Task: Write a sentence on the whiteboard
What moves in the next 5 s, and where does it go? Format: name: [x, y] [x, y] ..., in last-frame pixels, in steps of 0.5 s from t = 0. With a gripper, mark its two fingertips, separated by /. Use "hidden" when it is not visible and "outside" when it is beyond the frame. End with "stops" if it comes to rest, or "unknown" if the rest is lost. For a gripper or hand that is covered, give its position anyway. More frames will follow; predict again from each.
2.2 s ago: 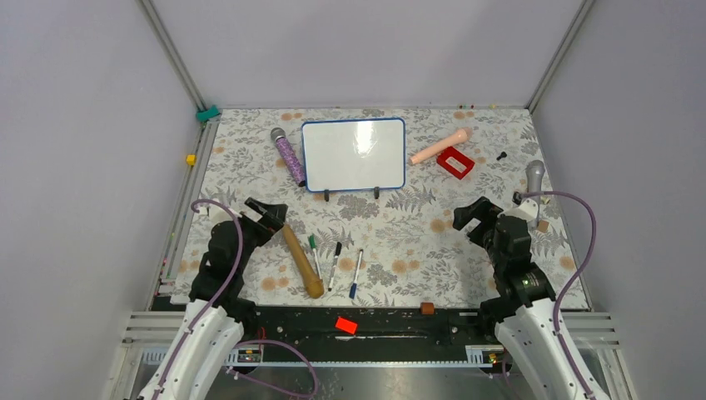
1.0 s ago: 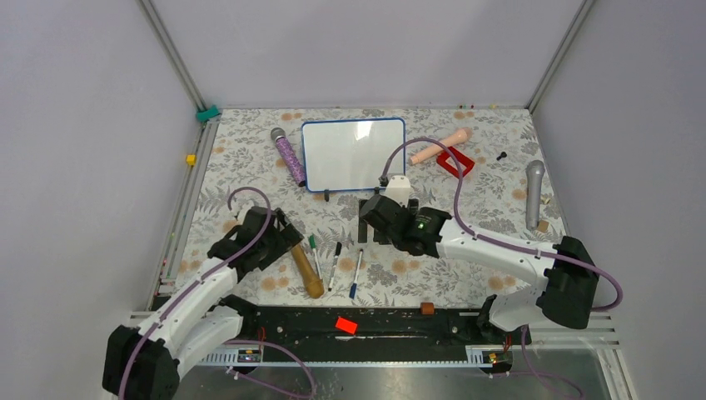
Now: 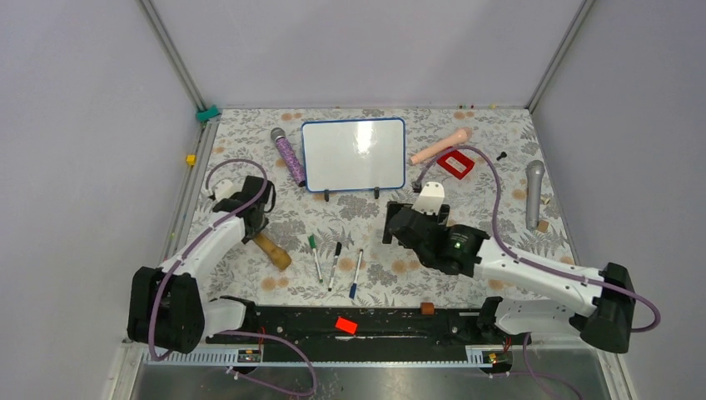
gold-brown microphone: [260, 241] [262, 221] [269, 208] [272, 195] stops
green marker with white barrel: [317, 260] [317, 260] [317, 260] [317, 260] [320, 260] [335, 237] [346, 221] [352, 219] [351, 229] [348, 238] [349, 238]
green marker cap: [312, 241] [312, 241] [312, 241] hidden hidden [335, 204] [339, 201] [344, 202] [341, 215] [335, 226] [334, 225]
robot's left gripper: [246, 234]/[253, 227] [240, 222]/[265, 203] [298, 234]/[323, 231] [302, 254]/[319, 251] [316, 252]/[317, 252] [331, 223]/[331, 222] [346, 213]/[346, 212] [344, 219]/[349, 209] [336, 210]/[345, 203] [342, 222]/[346, 219] [344, 221]/[345, 220]
robot's right gripper: [388, 225]/[422, 226] [416, 229]/[450, 231] [407, 246]/[439, 247] [395, 243]/[424, 246] [386, 249]/[412, 249] [359, 245]/[375, 240] [347, 245]/[358, 240] [355, 244]/[355, 244] [365, 255]/[365, 254] [364, 262]/[364, 262] [365, 261]/[365, 261]

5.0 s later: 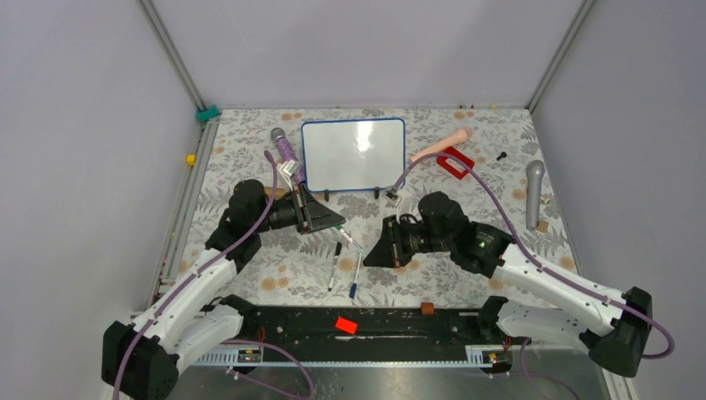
green marker with white barrel: [349, 238] [353, 234] [351, 223] [351, 219] [352, 223] [370, 230] [398, 241] [411, 249] [414, 246] hidden hidden
green marker cap: [334, 225] [333, 223] [331, 214] [330, 210] [331, 214] [319, 221] [303, 232] [303, 242] stops
robot's left gripper: [344, 220]/[345, 219] [333, 207]/[333, 206] [329, 200]/[329, 199] [333, 203]/[333, 201] [336, 206]/[336, 204] [311, 201]/[311, 199] [307, 239]/[309, 237] [297, 247]/[316, 236] [305, 224]/[331, 222] [283, 175]/[309, 167] [284, 156]/[305, 147]
robot's right gripper: [365, 260]/[366, 260] [349, 233]/[360, 231] [345, 214]/[351, 214] [344, 217]/[350, 217] [346, 221]/[347, 221] [371, 233]/[372, 233] [390, 243]/[391, 243] [395, 247]/[397, 247] [398, 242]/[401, 242] [431, 201]/[433, 202] [428, 152]/[429, 153]

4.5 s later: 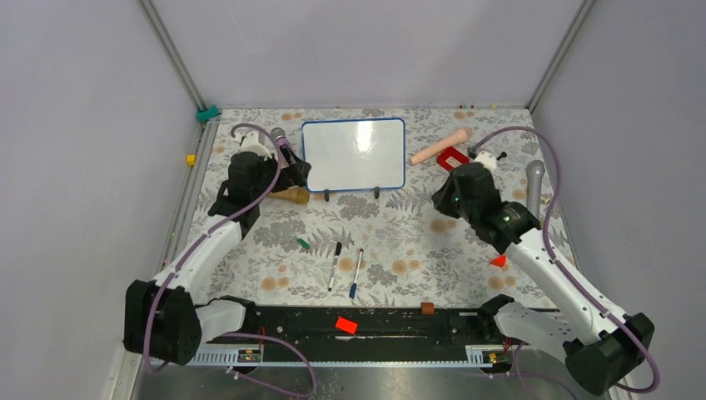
robot's left gripper: [283, 173]/[309, 165] [284, 154]/[305, 146] [297, 143]/[312, 138] [306, 143]/[315, 139] [319, 159]/[329, 157] [328, 166]/[339, 165] [319, 164]/[332, 162] [301, 149]/[312, 147] [297, 147]/[303, 145] [295, 148]/[301, 146] [290, 148]/[292, 146]
robot's right gripper: [434, 197]/[436, 198] [427, 151]/[428, 152] [413, 139]/[414, 141] [404, 139]/[405, 140] [404, 151]/[405, 152] [406, 154]/[408, 155] [412, 132]/[413, 133] [402, 130]/[403, 132] [387, 124]/[388, 126] [386, 125]/[386, 127] [384, 119]/[385, 121]

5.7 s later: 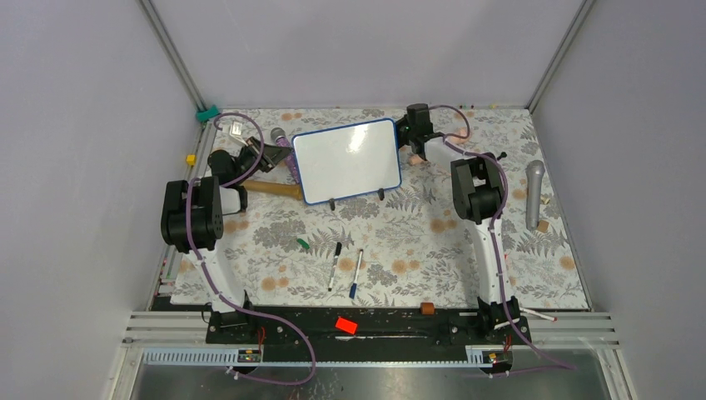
blue-framed whiteboard: [347, 161] [350, 162] [352, 163] [353, 164] [354, 164] [355, 165] [359, 169] [365, 177] stops
robot's left gripper: [291, 148]/[292, 148] [298, 158]/[298, 158] [303, 164]/[304, 164] [292, 161]/[299, 159] [300, 161]/[309, 157] [311, 170]/[320, 166] [317, 179]/[326, 177] [324, 188]/[334, 187] [320, 191]/[332, 190] [303, 189]/[322, 187] [286, 190]/[308, 185]
robot's right gripper: [374, 135]/[374, 137] [377, 137]/[378, 139] [383, 147]/[384, 148] [385, 145]/[385, 146] [384, 140]/[385, 141] [384, 142]/[385, 143] [390, 151]/[391, 153] [397, 156]/[398, 158] [416, 138]/[417, 140] [439, 134]/[440, 136] [452, 160]/[453, 161]

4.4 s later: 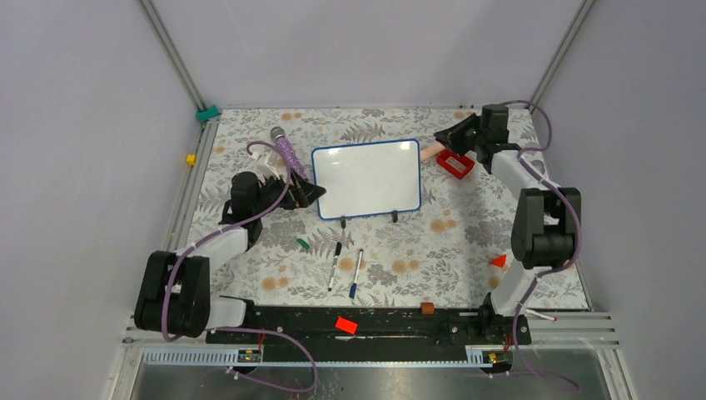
green marker with white barrel: hidden hidden hidden hidden hidden hidden [437, 186] [426, 179] [414, 179] [405, 182] [405, 182]
robot's left gripper: [306, 190]/[324, 189] [287, 189]/[309, 184] [264, 176]/[292, 171] [282, 150]/[307, 149] [287, 159]/[309, 153] [287, 160]/[309, 157] [299, 140]/[324, 142] [304, 139]/[328, 142] [301, 143]/[322, 141] [283, 165]/[303, 152] [279, 184]/[302, 176]
robot's right gripper: [436, 136]/[437, 137] [451, 156]/[452, 157] [448, 171]/[450, 172] [439, 181]/[440, 181] [449, 198]/[451, 199] [445, 195]/[447, 196] [436, 188]/[437, 188] [426, 179]/[427, 179] [406, 179]/[408, 179] [400, 185]/[402, 185] [400, 185]/[402, 185]

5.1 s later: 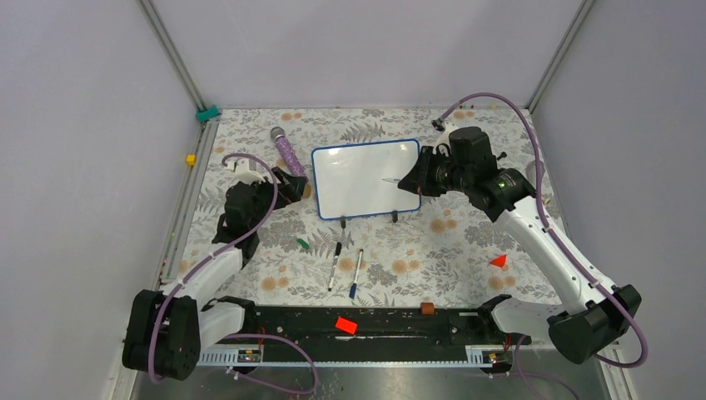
green marker with white barrel: [405, 182] [405, 181] [402, 178] [400, 175] [398, 173] [398, 172] [398, 172] [396, 170] [385, 170] [375, 169] [375, 169]
robot's left gripper: [283, 185]/[305, 178] [287, 185]/[310, 182] [295, 178]/[314, 176] [299, 173]/[314, 175] [314, 175]/[323, 177] [321, 171]/[325, 174] [327, 173]/[329, 175] [326, 173]/[328, 174] [325, 174]/[326, 174] [326, 174]/[327, 174] [326, 177]/[328, 181]
robot's right gripper: [400, 185]/[402, 185] [401, 185]/[403, 185] [399, 186]/[401, 186] [394, 178]/[396, 178] [393, 175]/[395, 175] [393, 175]/[395, 175] [393, 175]/[395, 175] [391, 173]/[393, 173] [379, 173]/[381, 173] [369, 172]/[371, 172] [369, 172]/[371, 172]

